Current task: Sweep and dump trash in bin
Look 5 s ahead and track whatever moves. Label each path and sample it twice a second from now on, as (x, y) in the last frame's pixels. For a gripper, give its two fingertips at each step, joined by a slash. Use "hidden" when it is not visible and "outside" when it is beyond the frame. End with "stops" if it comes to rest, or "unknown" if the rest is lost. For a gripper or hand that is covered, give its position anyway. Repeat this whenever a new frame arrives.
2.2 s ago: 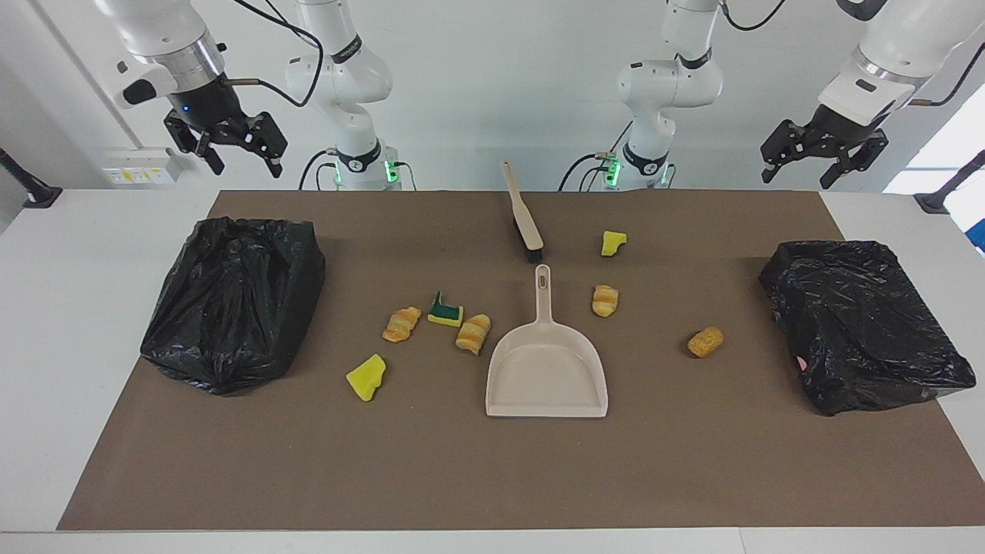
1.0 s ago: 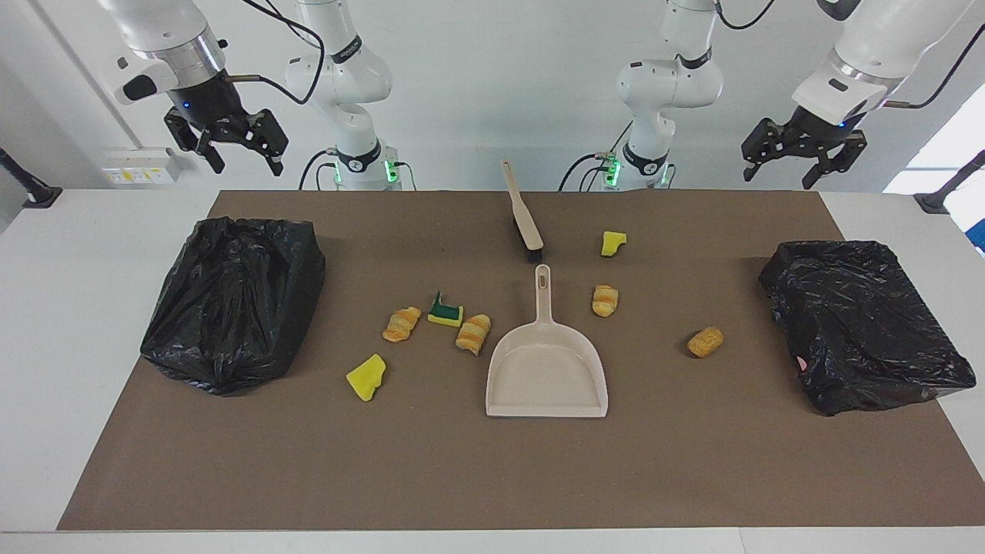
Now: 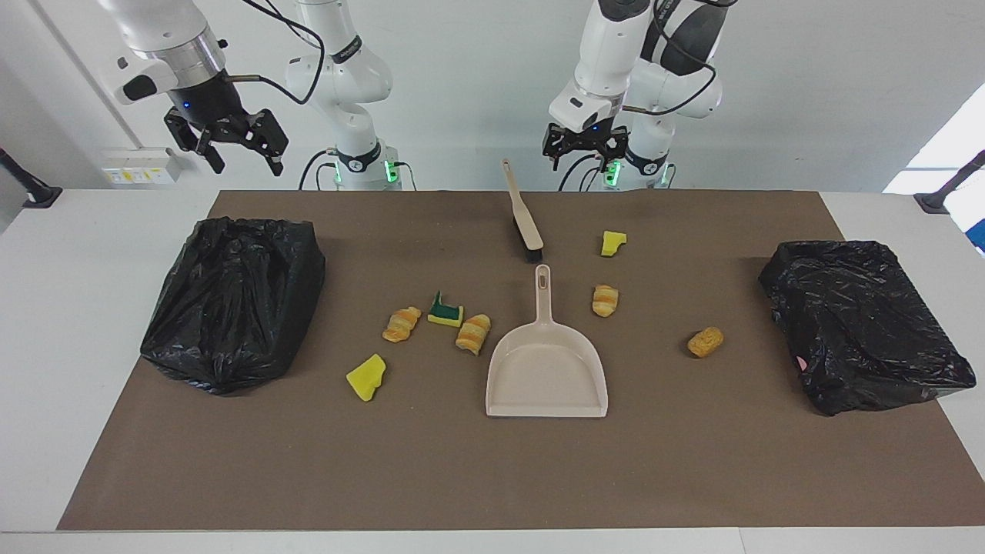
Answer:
beige hand brush: (523, 218) (523, 218) (523, 218) (523, 218) (523, 218) (523, 218) (520, 218) (519, 217) (517, 213) (536, 212) (560, 211)
robot's left gripper: (559, 169)/(602, 170) (516, 174)/(555, 174) (495, 179)/(531, 179) (495, 186)/(530, 185) (504, 195)/(522, 193) (502, 196)/(520, 194) (508, 194)/(513, 193) (508, 190)/(513, 190) (502, 190)/(518, 188) (507, 190)/(516, 189) (535, 184)/(544, 181)
robot's right gripper: (223, 170)/(278, 173) (223, 170)/(278, 173) (223, 170)/(278, 173) (223, 170)/(277, 172) (246, 178)/(302, 178) (262, 197)/(317, 196) (265, 203)/(320, 202) (271, 205)/(326, 204) (272, 206)/(327, 205) (274, 206)/(329, 205) (308, 232)/(361, 228)

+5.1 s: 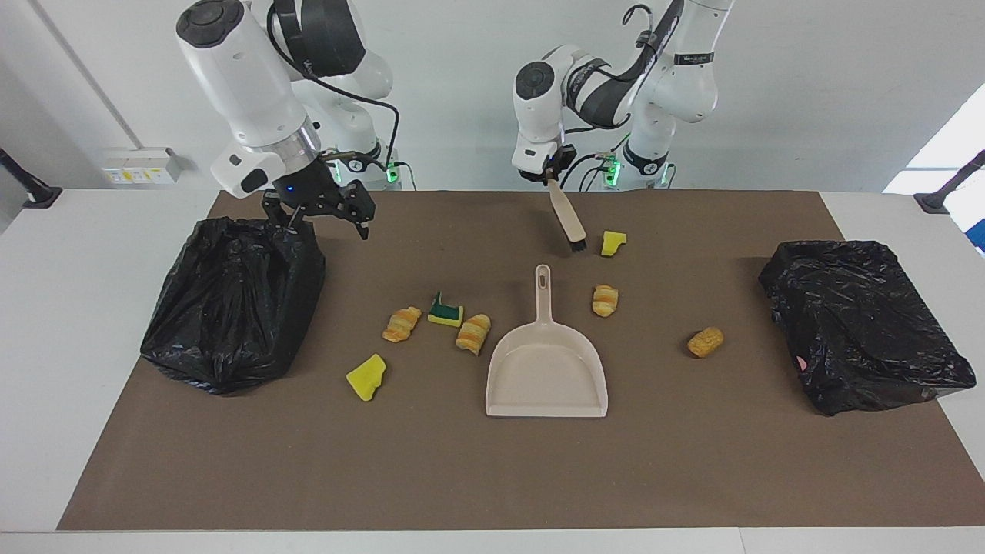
beige hand brush: (565, 211) (604, 209) (611, 212) (618, 232) (645, 264) (679, 276) (711, 282) (728, 298) (729, 306) (707, 304) (671, 297)
beige dustpan: (545, 359) (545, 359) (545, 359) (545, 359) (545, 359) (542, 359) (530, 350) (523, 327) (517, 307) (505, 303) (502, 305)
small yellow sponge piece: (613, 242) (613, 242) (613, 242) (618, 256) (625, 285) (628, 300) stops
golden bread roll: (705, 342) (705, 342) (705, 342) (705, 342) (705, 342) (705, 342) (705, 342) (705, 342) (703, 342) (686, 339) (653, 334)
robot's left gripper: (545, 184)/(554, 180) (579, 195)/(586, 188) (582, 201)/(587, 193) (584, 225)/(587, 216) (616, 270)/(617, 261) (646, 270)/(649, 260) (688, 268)/(695, 260) (704, 274)/(714, 270) (719, 276)/(731, 274) (697, 276)/(709, 276) (660, 267)/(671, 267)
robot's right gripper: (312, 241)/(364, 237) (378, 279)/(429, 275) (458, 295)/(506, 296) (501, 299)/(546, 302) (521, 299)/(557, 300) (530, 302)/(544, 302) (517, 295)/(531, 294) (473, 270)/(486, 263) (460, 277)/(465, 265) (446, 291)/(448, 278) (448, 292)/(450, 280)

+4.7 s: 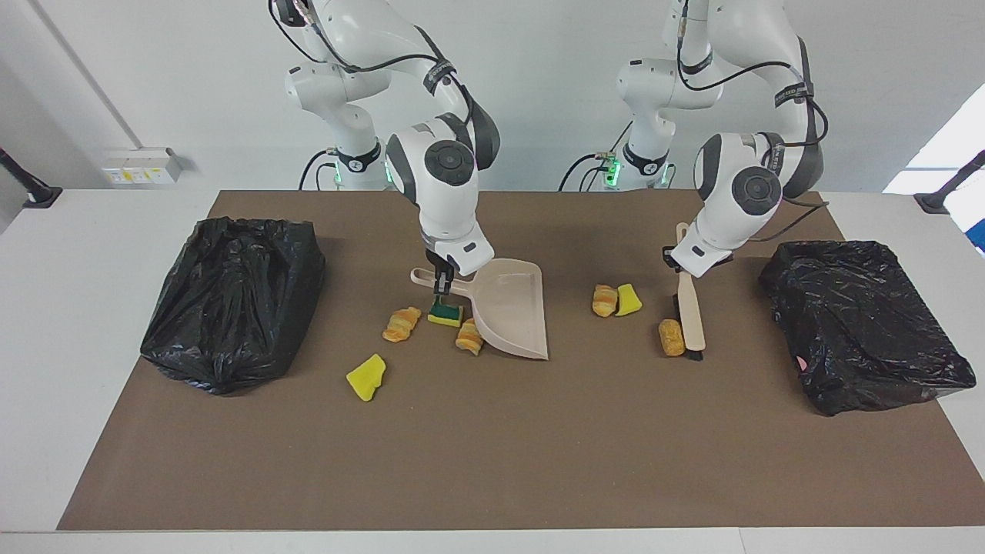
beige hand brush: (689, 302) (653, 294) (623, 288) (592, 279) (569, 274) (559, 275) (562, 271) (576, 251) (556, 225) (526, 197) (519, 194)
beige dustpan: (499, 305) (505, 305) (508, 296) (512, 289) (513, 288) (513, 288) (509, 288) (500, 288) (478, 287) (422, 290) (362, 284)
small yellow sponge piece: (628, 300) (625, 299) (600, 295) (571, 286) (547, 282) (535, 282) (533, 281) (529, 278) (508, 274) (455, 276) (398, 270)
striped croissant piece: (605, 300) (604, 300) (580, 296) (552, 289) (527, 283) (516, 279) (512, 279) (503, 279) (483, 279) (429, 280) (371, 273)
golden bread roll: (671, 337) (635, 330) (605, 327) (573, 318) (549, 313) (516, 305) (512, 305) (503, 306) (482, 306) (423, 310) (361, 305)
robot's left gripper: (679, 271)/(691, 270) (641, 263)/(652, 263) (613, 259)/(624, 259) (585, 250)/(595, 251) (560, 244)/(571, 245) (550, 246)/(560, 247) (550, 245)/(560, 246) (562, 222)/(573, 222) (547, 196)/(558, 195) (513, 171)/(523, 170) (509, 172)/(518, 171)
robot's right gripper: (444, 294)/(446, 281) (452, 295)/(454, 282) (456, 287)/(458, 275) (460, 280)/(461, 267) (460, 280)/(461, 267) (461, 280)/(463, 268) (453, 284)/(454, 271) (444, 284)/(445, 271) (423, 286)/(424, 272) (356, 286)/(359, 272) (291, 280)/(295, 265)

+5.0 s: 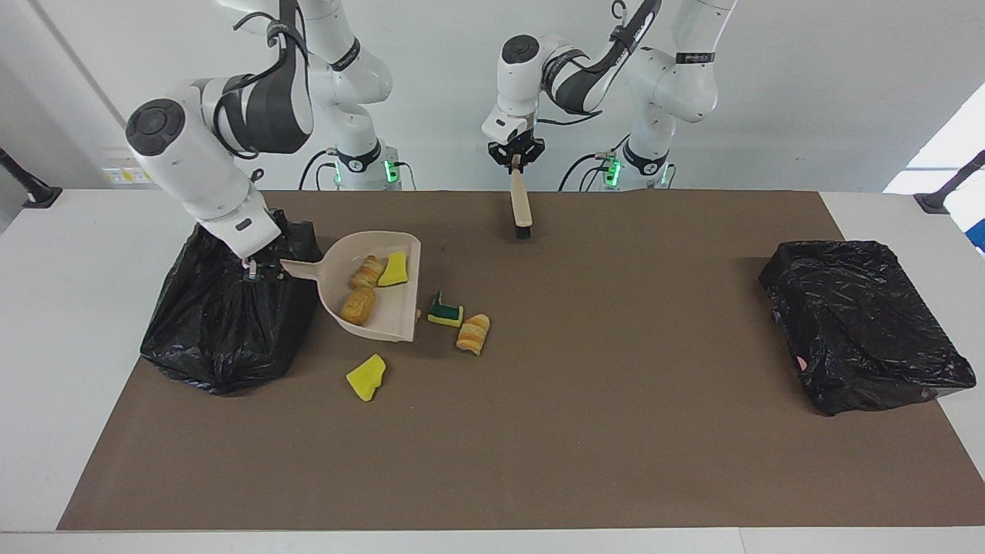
beige dustpan: (359, 283) (265, 263) (193, 265) (173, 274) (169, 259) (152, 239) (173, 238) (242, 259) (308, 303) (366, 357) (437, 376)
small yellow sponge piece: (394, 269) (301, 251) (232, 255) (226, 272) (244, 286) (239, 283) stops
striped croissant piece: (368, 272) (274, 254) (206, 254) (197, 269) (224, 266) (219, 270) hidden (212, 272) stops
golden bread roll: (357, 305) (258, 283) (183, 282) (179, 297) (254, 317) stops
robot's left gripper: (509, 173)/(518, 172) (507, 181)/(516, 180) (496, 187)/(526, 185) (531, 246)/(569, 243) (605, 295)/(647, 295) (682, 299)/(731, 299) (740, 242)/(796, 245) (745, 189)/(803, 192) (763, 188)/(821, 189) (776, 182)/(834, 184) (773, 175)/(829, 180)
robot's right gripper: (287, 279)/(291, 264) (187, 256)/(193, 242) (108, 239)/(118, 225) (89, 230)/(103, 217) (88, 212)/(102, 200) (61, 182)/(75, 170) (76, 184)/(90, 171) (160, 217)/(171, 204) (244, 259)/(255, 247) (302, 310)/(315, 299) (384, 314)/(399, 306)

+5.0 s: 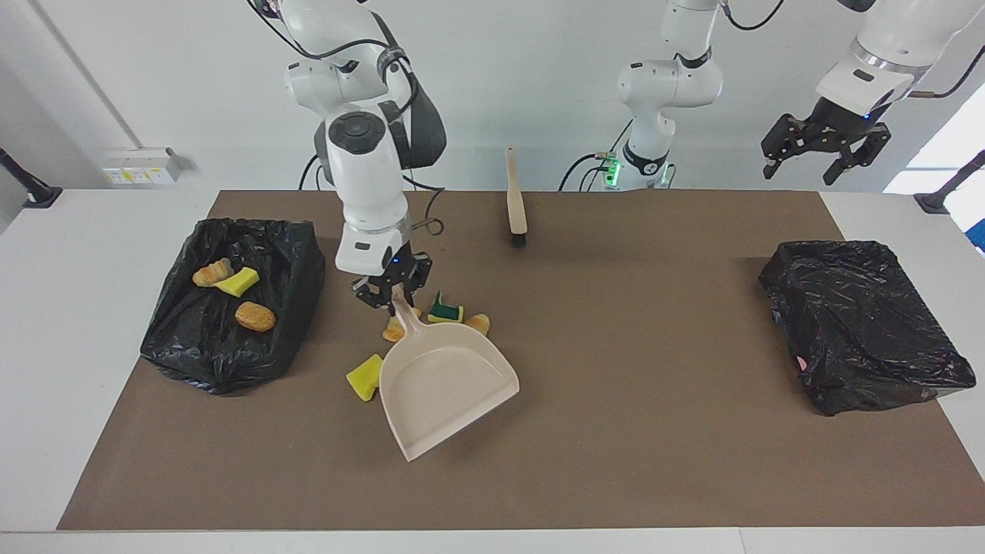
beige dustpan: (442, 377) (497, 380) (537, 397) (543, 409) stops
robot's left gripper: (772, 175)/(829, 180) (770, 175)/(826, 181) (770, 175)/(826, 181) (771, 175)/(827, 180) (772, 175)/(827, 180) (779, 181)/(836, 186) (778, 201)/(837, 206) (731, 258)/(790, 263) (650, 299)/(706, 304) (567, 329)/(618, 336) (529, 348)/(576, 354)
robot's right gripper: (390, 313)/(406, 306) (474, 310)/(490, 307) (527, 330)/(543, 329) (528, 345)/(545, 344) (520, 335)/(567, 331) (488, 291)/(536, 291) (475, 241)/(521, 241) (483, 220)/(523, 217) (504, 206)/(541, 205) (505, 187)/(538, 188) (504, 180)/(530, 181)

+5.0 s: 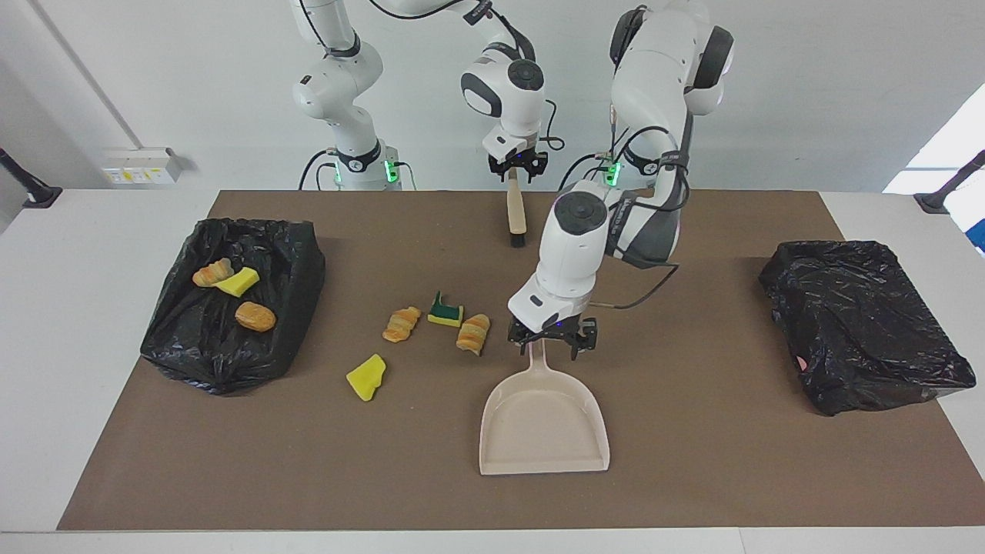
beige hand brush: (516, 203) (513, 203) (490, 204) (448, 205) (391, 237) (334, 279) (326, 325) (355, 343) (408, 328) (463, 312) (506, 295)
beige dustpan: (543, 411) (543, 411) (538, 419) (542, 407) (551, 371) (559, 345) (561, 324) (552, 312) stops
yellow sponge wedge: (366, 377) (366, 377) (366, 377) (366, 377) (366, 377) (366, 377) (366, 377) (381, 374) (436, 363) (492, 350) (536, 339)
striped croissant piece: (402, 323) (402, 323) (402, 323) (402, 323) (402, 323) (402, 323) (402, 323) (403, 322) (417, 311) (428, 303) (429, 303)
green and yellow sponge: (445, 312) (445, 312) (445, 312) (445, 312) (445, 312) (445, 312) (445, 312) (446, 312) (454, 304) (464, 297) (476, 291)
striped croissant piece: (473, 332) (473, 332) (473, 332) (473, 332) (473, 332) (473, 332) (473, 332) (473, 332) (480, 330) (495, 324) (529, 311)
robot's left gripper: (526, 351)/(573, 356) (517, 365)/(562, 368) (529, 370)/(553, 372) (542, 361)/(559, 364) (575, 319)/(590, 327) (595, 305)/(604, 317) (602, 296)/(608, 309) (593, 289)/(596, 302) (587, 289)/(591, 301) stops
robot's right gripper: (504, 180)/(529, 181) (510, 181)/(519, 182) (492, 179)/(501, 180) (445, 172)/(456, 172) (385, 206)/(396, 205) (328, 252)/(339, 252) (321, 297)/(333, 296) (344, 315)/(356, 313) (391, 304)/(402, 302) (451, 285)/(461, 282) (499, 265)/(509, 262)

